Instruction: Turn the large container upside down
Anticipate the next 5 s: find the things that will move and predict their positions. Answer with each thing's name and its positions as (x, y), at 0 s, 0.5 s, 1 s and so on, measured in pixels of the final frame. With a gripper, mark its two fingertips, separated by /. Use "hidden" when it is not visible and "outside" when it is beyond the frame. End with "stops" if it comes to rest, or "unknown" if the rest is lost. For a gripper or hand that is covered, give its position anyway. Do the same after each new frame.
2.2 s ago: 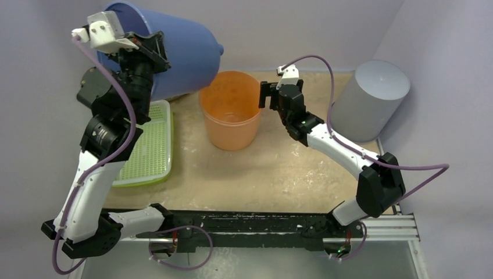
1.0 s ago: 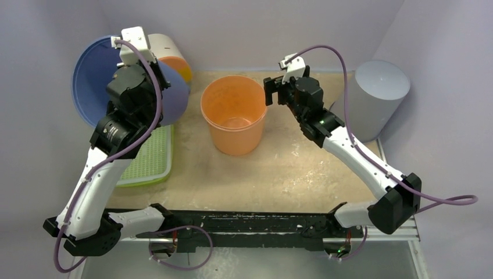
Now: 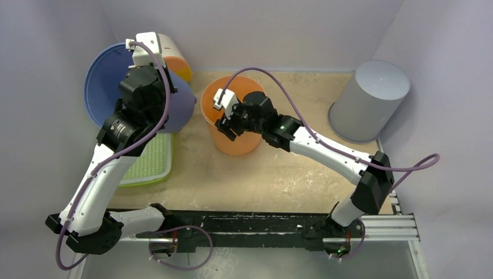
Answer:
large blue bucket: (138, 89) (135, 93) (125, 99) (107, 107) (101, 112) stops
orange bucket: (234, 115) (238, 112) (242, 107) (233, 86) (218, 115) (214, 124) (214, 123) (209, 123) (211, 121) (238, 105) (243, 98)
robot's left gripper: (159, 68)/(161, 68) (159, 72)/(161, 72) (150, 74)/(152, 74) (129, 78)/(131, 77) (124, 81)/(126, 81) stops
robot's right gripper: (218, 128)/(226, 113) (215, 126)/(219, 118) (219, 122)/(219, 121) (221, 90)/(221, 90) (219, 111)/(219, 110) (235, 116)/(235, 116) (237, 115)/(237, 115) (230, 110)/(230, 110) (235, 110)/(234, 110) (268, 101)/(268, 102) (276, 106)/(276, 107)

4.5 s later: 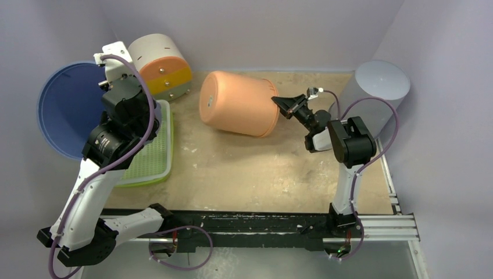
large blue bucket: (98, 111) (99, 111) (104, 110) (107, 109) (108, 108) (108, 108) (107, 109) (107, 109) (110, 111) (113, 112) (117, 110)
orange bucket: (240, 104) (243, 97) (244, 103) (244, 107) (244, 107) (244, 107) (244, 107) (249, 104) (281, 81) (301, 69) (303, 67)
robot's left gripper: (122, 80)/(124, 79) (124, 81)/(126, 80) (127, 81)/(129, 81) (132, 80)/(134, 80) (133, 80)/(135, 79) (134, 79)/(136, 79) (131, 80)/(133, 79) (132, 81)/(134, 80) (135, 82)/(137, 82) (137, 85)/(139, 85) (140, 85)/(142, 85)
robot's right gripper: (270, 102)/(270, 102) (276, 107)/(276, 108) (271, 126)/(271, 128) (271, 128)/(272, 131) (273, 93)/(274, 94) (229, 82)/(244, 75) (190, 128)/(206, 112) (197, 139)/(213, 125) (239, 103)/(258, 96) (270, 91)/(291, 89) (287, 93)/(308, 93)

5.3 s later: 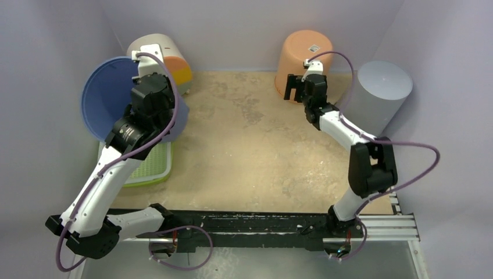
large blue bucket: (133, 103) (200, 103) (248, 109) (288, 116) (305, 126) (303, 129) (289, 118) (284, 122) (281, 128) (289, 133) (310, 141)
robot's left gripper: (156, 79)/(158, 79) (207, 80)/(209, 80) (242, 89)/(243, 89) (268, 97)/(268, 97) (279, 99)/(279, 98) (272, 111)/(272, 110) (253, 114)/(253, 113) (250, 130)/(250, 127) (247, 134)/(249, 131) (246, 135)/(251, 133) (275, 137)/(281, 136)
robot's right gripper: (287, 89)/(308, 89) (291, 81)/(315, 81) (305, 70)/(330, 73) (318, 66)/(343, 71) (320, 66)/(345, 72) (320, 66)/(345, 71) (317, 67)/(342, 72) (316, 67)/(340, 71) (315, 68)/(339, 72) (314, 68)/(338, 72) (316, 61)/(341, 66)

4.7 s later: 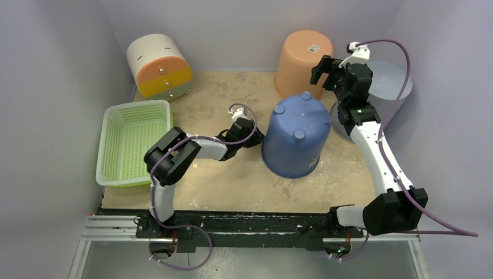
large blue bucket: (297, 136) (321, 146) (327, 149) stops
white perforated basket: (136, 143) (136, 143) (136, 143) (136, 143) (136, 143) (136, 143) (141, 151) (143, 149) (161, 129) (195, 104) (232, 102)
green tub: (136, 146) (136, 146) (136, 146) (136, 146) (136, 146) (136, 146) (142, 155) (144, 161) stops
robot's left gripper: (259, 139)/(264, 137) (289, 137)/(295, 136) (261, 129)/(271, 131) (183, 115)/(192, 113) (158, 127)/(166, 123) (163, 128)/(171, 124) (167, 129)/(169, 127) (158, 121)/(160, 119) (165, 99)/(167, 98) (192, 83)/(194, 82) (229, 81)/(231, 80)
robot's right gripper: (314, 68)/(338, 72) (314, 60)/(339, 63) (308, 64)/(333, 65) (279, 77)/(302, 74) (278, 83)/(300, 81) (278, 86)/(299, 84) (278, 87)/(299, 85) (277, 87)/(299, 85) (278, 88)/(300, 86) (300, 80)/(322, 83) (304, 76)/(327, 79)

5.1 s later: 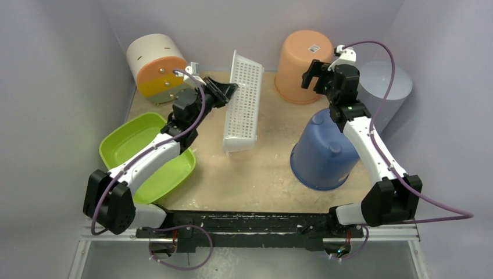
white perforated basket: (243, 102) (253, 113) (258, 124) (258, 127) (259, 133) stops
green tub: (147, 159) (147, 159) (147, 159) (147, 159) (147, 159) (147, 159) (147, 159) (147, 159) (147, 159) (155, 145) (180, 116)
robot's left gripper: (235, 85)/(236, 85) (242, 89)/(242, 88) (235, 106)/(235, 105) (230, 116)/(231, 115) (220, 123)/(228, 119) (186, 110)/(198, 104) (168, 136)/(180, 127) (173, 143)/(184, 136) (180, 144)/(181, 143) (189, 131)/(190, 130) (200, 111)/(201, 110)
robot's right gripper: (304, 74)/(327, 78) (306, 73)/(329, 77) (306, 73)/(330, 77) (306, 74)/(329, 77) (305, 74)/(328, 77) (295, 79)/(318, 78) (293, 82)/(316, 81) (294, 84)/(317, 83) stops

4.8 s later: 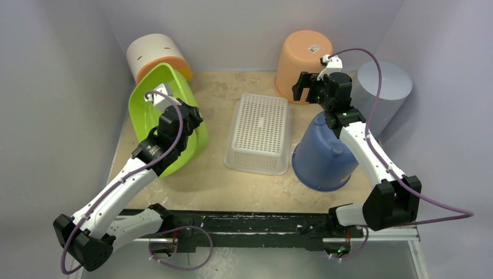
large blue bucket: (328, 150) (328, 150) (329, 150) (339, 151) (346, 151) (350, 152) (355, 152) stops
white perforated basket: (259, 133) (259, 133) (262, 134) (268, 136) (273, 137) (276, 137) (279, 136) stops
green tub: (169, 119) (203, 110) (210, 105) (212, 112) (206, 121) (206, 122) (212, 121) stops
robot's left gripper: (195, 109)/(196, 108) (219, 108)/(220, 108) (213, 101)/(213, 101) (206, 110)/(206, 110) (193, 118)/(193, 117) (186, 127)/(187, 122) (180, 166)/(183, 161) (174, 169)/(182, 161) (175, 130)/(188, 123) (187, 120)/(203, 115) (188, 123)/(203, 119)
robot's right gripper: (294, 87)/(316, 86) (294, 87)/(316, 86) (294, 87)/(316, 86) (294, 87)/(317, 86) (294, 86)/(317, 86) (294, 87)/(316, 87) (294, 87)/(316, 86) (281, 94)/(303, 91) (259, 104)/(281, 98) (246, 106)/(269, 98) (250, 106)/(273, 99)

